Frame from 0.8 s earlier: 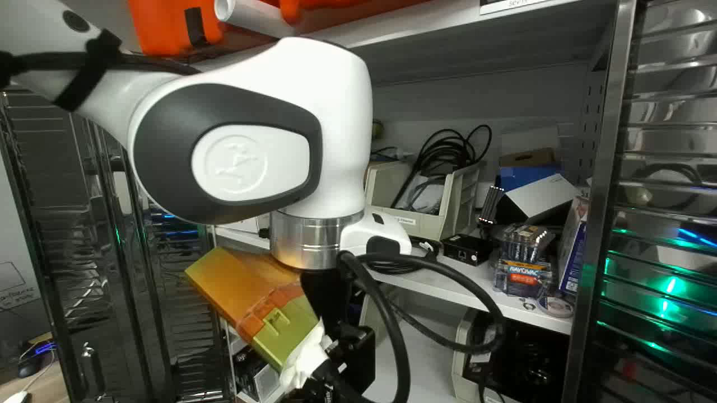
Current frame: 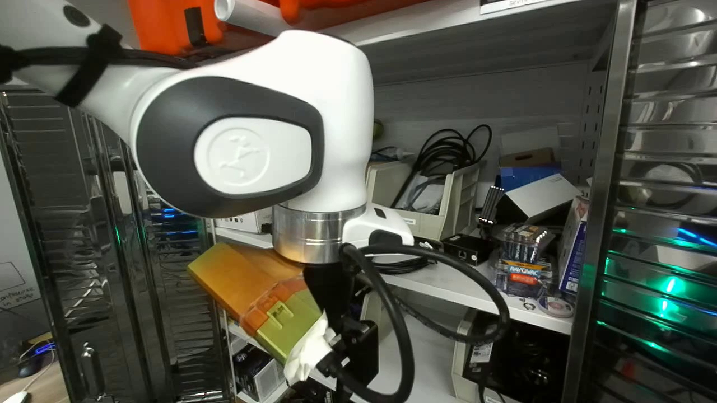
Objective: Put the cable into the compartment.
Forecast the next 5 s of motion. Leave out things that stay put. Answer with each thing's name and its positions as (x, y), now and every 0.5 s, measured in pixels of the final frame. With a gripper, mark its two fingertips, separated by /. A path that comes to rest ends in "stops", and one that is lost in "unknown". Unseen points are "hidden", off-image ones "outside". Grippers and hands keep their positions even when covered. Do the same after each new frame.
coiled black cable: (400, 259) (400, 259) (400, 259) (400, 259) (400, 259) (400, 259) (400, 262) (394, 265) (378, 257) (390, 231) (404, 199)
gripper: (342, 398)/(290, 355) (356, 391)/(309, 344) (398, 339)/(356, 302) (412, 283)/(376, 257) (437, 284)/(402, 261) (435, 285)/(402, 264) (425, 278)/(408, 268) (418, 277)/(414, 274) (402, 265)/(397, 263) (414, 234)/(409, 232) (426, 205)/(422, 203)

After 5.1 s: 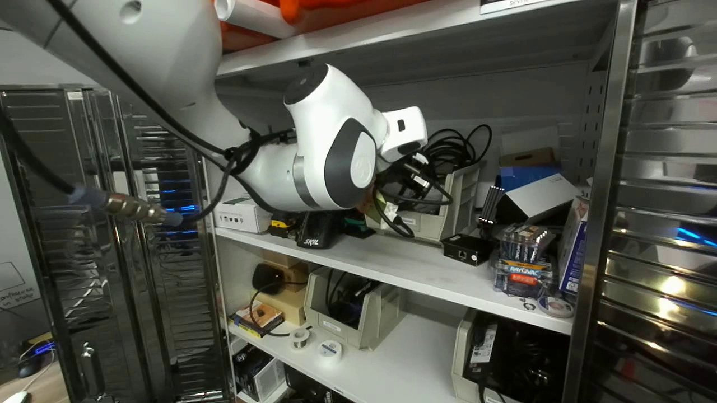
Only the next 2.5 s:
gripper: (424, 193)/(420, 191) (431, 180)/(427, 179) (440, 195)/(434, 193) (427, 184)/(405, 178) (425, 186)/(395, 182) (404, 214)/(371, 211)

